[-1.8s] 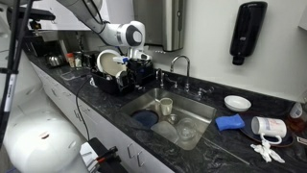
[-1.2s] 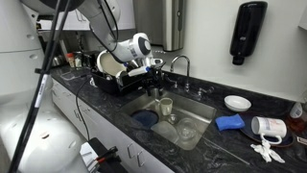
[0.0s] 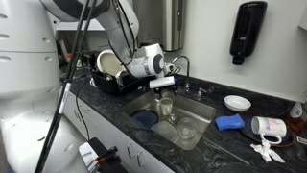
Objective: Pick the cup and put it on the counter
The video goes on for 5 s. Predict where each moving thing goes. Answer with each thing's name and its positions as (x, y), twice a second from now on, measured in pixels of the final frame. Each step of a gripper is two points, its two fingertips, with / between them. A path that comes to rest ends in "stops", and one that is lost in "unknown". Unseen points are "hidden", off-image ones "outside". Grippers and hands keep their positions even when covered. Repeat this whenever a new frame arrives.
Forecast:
cream cup: (166, 106) (166, 106) (166, 106) (166, 106) (166, 106) (166, 106) (166, 106) (166, 106) (165, 107) (162, 109) (160, 110)
gripper: (174, 95)/(162, 97) (174, 98)/(162, 102) (168, 98)/(158, 102) (172, 102)/(160, 104) (174, 104)/(162, 105) (173, 105)/(162, 107) (172, 109)/(163, 110) (170, 111)/(167, 111) (169, 110)/(167, 110) (166, 111)/(164, 111) (163, 107)/(161, 107)

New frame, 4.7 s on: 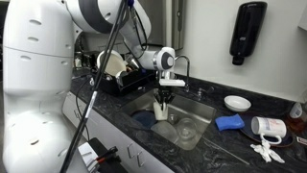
cream cup: (161, 111) (160, 109) (160, 108) (162, 110) (162, 111) (164, 112) (167, 113) (171, 114) (180, 112) (188, 104) hidden
gripper: (165, 109)/(163, 109) (163, 104)/(161, 104) (166, 103)/(163, 103) (167, 106)/(165, 105) (167, 106)/(165, 106) (168, 106)/(165, 106) (171, 108)/(169, 108) (175, 113)/(173, 113) (183, 114)/(181, 114) (190, 106)/(188, 107) (198, 113)/(195, 112)

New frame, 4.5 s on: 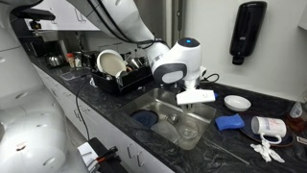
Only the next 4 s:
gripper: (191, 106)/(188, 107) (198, 113)/(195, 113) (205, 118)/(202, 118) (208, 119)/(205, 118) (210, 123)/(206, 122) (225, 133)/(222, 131) (226, 139)/(223, 137) (235, 142)/(222, 133) (233, 145)/(211, 130)

